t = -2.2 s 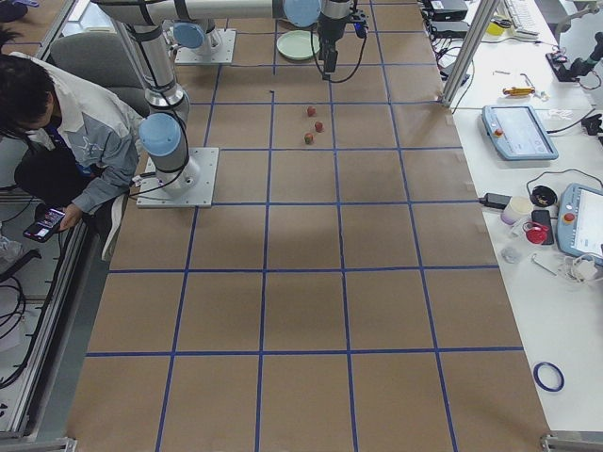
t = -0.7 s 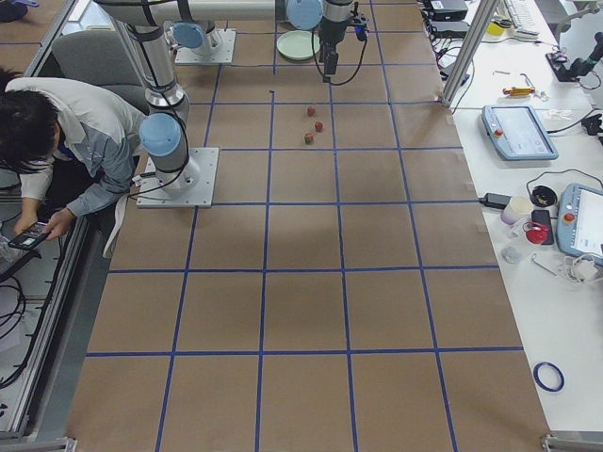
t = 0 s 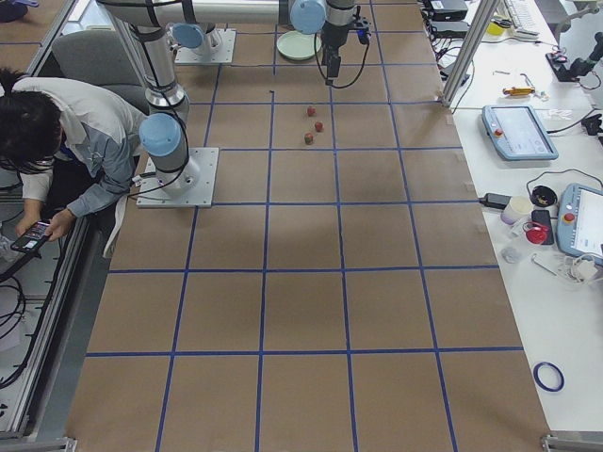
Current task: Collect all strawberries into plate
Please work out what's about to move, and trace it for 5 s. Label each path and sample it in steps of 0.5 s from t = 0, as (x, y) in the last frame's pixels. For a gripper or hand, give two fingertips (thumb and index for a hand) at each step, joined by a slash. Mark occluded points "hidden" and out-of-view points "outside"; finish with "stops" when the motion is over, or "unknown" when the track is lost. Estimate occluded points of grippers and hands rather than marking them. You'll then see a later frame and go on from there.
robot's right gripper: (325, 67)/(328, 85) (330, 74)/(334, 92) (335, 96)/(339, 113) (329, 103)/(335, 120) (323, 110)/(332, 126) (318, 114)/(326, 130) (315, 114)/(324, 130) (313, 116)/(321, 132) (311, 119)/(318, 134) (313, 122)/(319, 133) (316, 125)/(319, 132)

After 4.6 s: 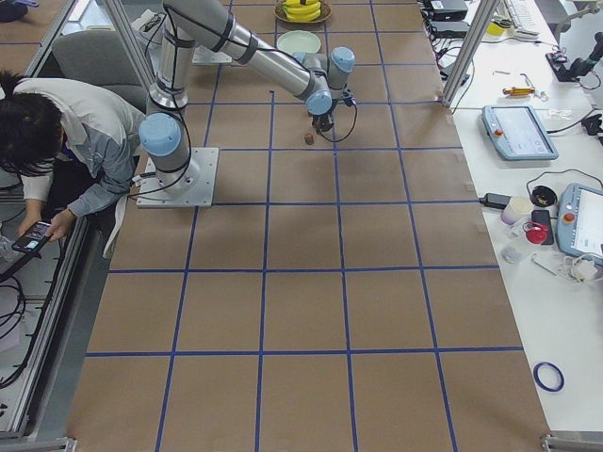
red strawberry: (318, 126) (323, 124) (328, 120) (330, 104) (319, 93) (313, 90) stops
robot's left gripper: outside/(303, 6) outside/(303, 6) outside/(303, 6) outside/(305, 3) outside outside outside outside stops
robot's right gripper: (313, 124)/(318, 133) (316, 125)/(320, 132) (325, 119)/(328, 126) (328, 102)/(331, 108) (315, 89)/(318, 95) (310, 86)/(313, 92) (310, 87)/(314, 93) (310, 77)/(319, 91) (313, 84)/(322, 97) (302, 98)/(314, 111) (301, 102)/(313, 115)

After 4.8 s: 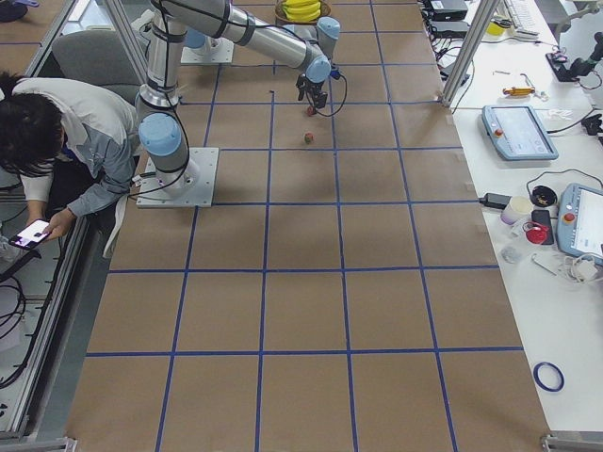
red strawberry: (311, 111) (312, 110) (313, 109) (314, 108) (320, 91) (318, 84) (314, 78) (313, 80) (313, 81) (314, 82) hidden
robot's right gripper: (300, 101)/(313, 114) (303, 105)/(315, 117) (306, 108)/(314, 116) (311, 108)/(315, 113) (319, 91)/(323, 96) (313, 79)/(316, 83) (311, 76)/(314, 80) (309, 76)/(312, 81) (307, 74)/(312, 83) (308, 66)/(315, 81) (316, 77)/(325, 92)

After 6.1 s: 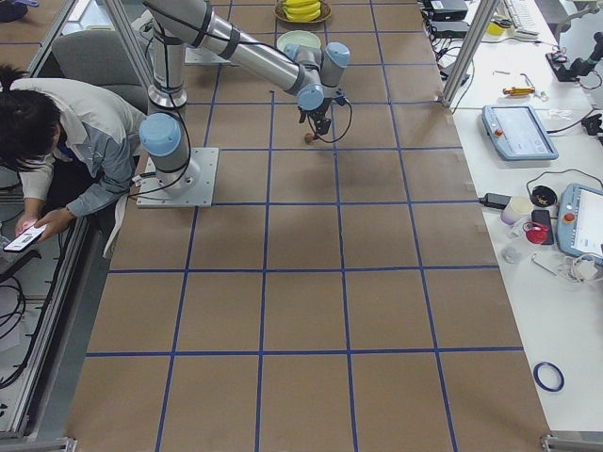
red strawberry: (308, 138) (308, 138) (309, 138) (319, 129) (327, 113) (330, 92) (325, 84) (320, 77) stops
hand on the left: (27, 228)/(17, 235) (26, 228)/(16, 234) (25, 229)/(16, 234) (25, 229)/(17, 234) (29, 228)/(17, 235) (37, 226)/(20, 234) (42, 221)/(27, 229) (48, 216)/(34, 224) (60, 194)/(49, 205) (71, 172)/(63, 185) (70, 171)/(64, 182)
hand on the right: (35, 226)/(39, 240) (36, 227)/(40, 240) (38, 229)/(41, 240) (39, 231)/(42, 241) (39, 232)/(43, 241) (40, 230)/(44, 241) (43, 225)/(45, 240) (46, 220)/(46, 238) (68, 229)/(64, 237) (91, 238)/(84, 235) (92, 236)/(86, 234)
robot's right gripper: (301, 123)/(314, 139) (303, 126)/(316, 141) (307, 137)/(312, 142) (312, 135)/(316, 140) (328, 113)/(332, 118) (330, 83)/(333, 88) (324, 68)/(327, 73) (319, 70)/(322, 75) (315, 75)/(318, 80) (311, 73)/(317, 84) (313, 66)/(323, 80)

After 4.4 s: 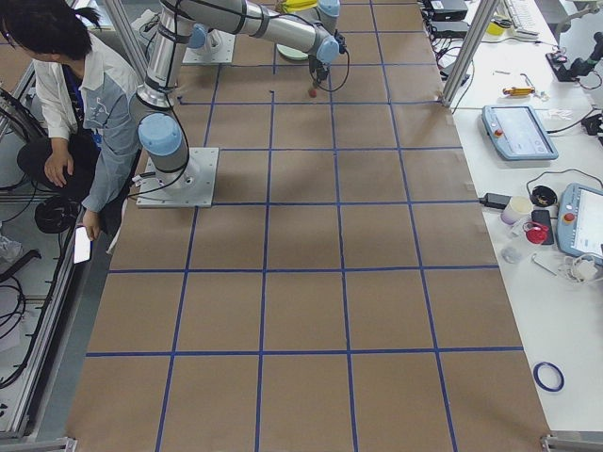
hand on the right: (90, 238)/(84, 235) (92, 236)/(86, 234) (93, 233)/(87, 233) (91, 230)/(86, 230) (89, 227)/(85, 227) (86, 226)/(82, 227) stops
robot's left gripper: outside/(304, 0) outside/(304, 0) outside outside outside/(317, 1) (320, 1)/(322, 14) (322, 21)/(325, 33) (323, 42)/(327, 52) (322, 56)/(325, 66) (320, 62)/(324, 72) (322, 69)/(325, 78)
robot's right gripper: (312, 74)/(317, 83) (312, 66)/(321, 80) (323, 66)/(331, 81) (331, 79)/(335, 95) (328, 78)/(330, 94) (318, 65)/(318, 83) (315, 61)/(315, 79) (312, 63)/(313, 81) (310, 65)/(311, 83) stops

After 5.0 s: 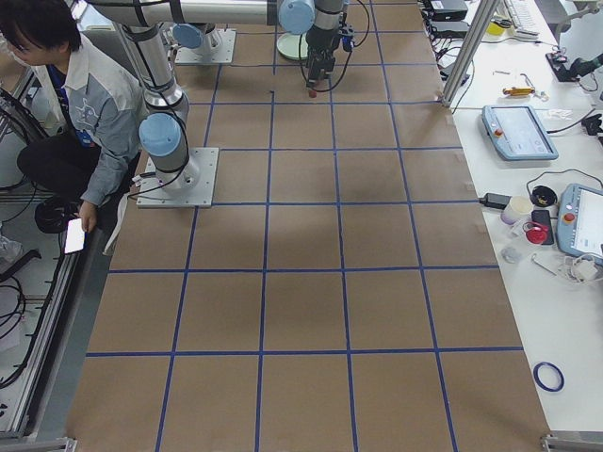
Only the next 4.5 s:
hand on the right: (84, 229)/(80, 229) (80, 232)/(77, 231) (77, 236)/(73, 233) (69, 237)/(66, 236) (61, 238)/(59, 239) (56, 238)/(55, 239) (51, 237)/(53, 239) (47, 236)/(50, 238) stops
robot's left gripper: (322, 69)/(325, 78) (323, 73)/(325, 80) (324, 73)/(325, 77) (329, 55)/(330, 60) (321, 39)/(321, 44) (308, 32)/(306, 37) (303, 34)/(299, 43) (312, 40)/(309, 52) (317, 53)/(321, 64) (312, 62)/(320, 72)

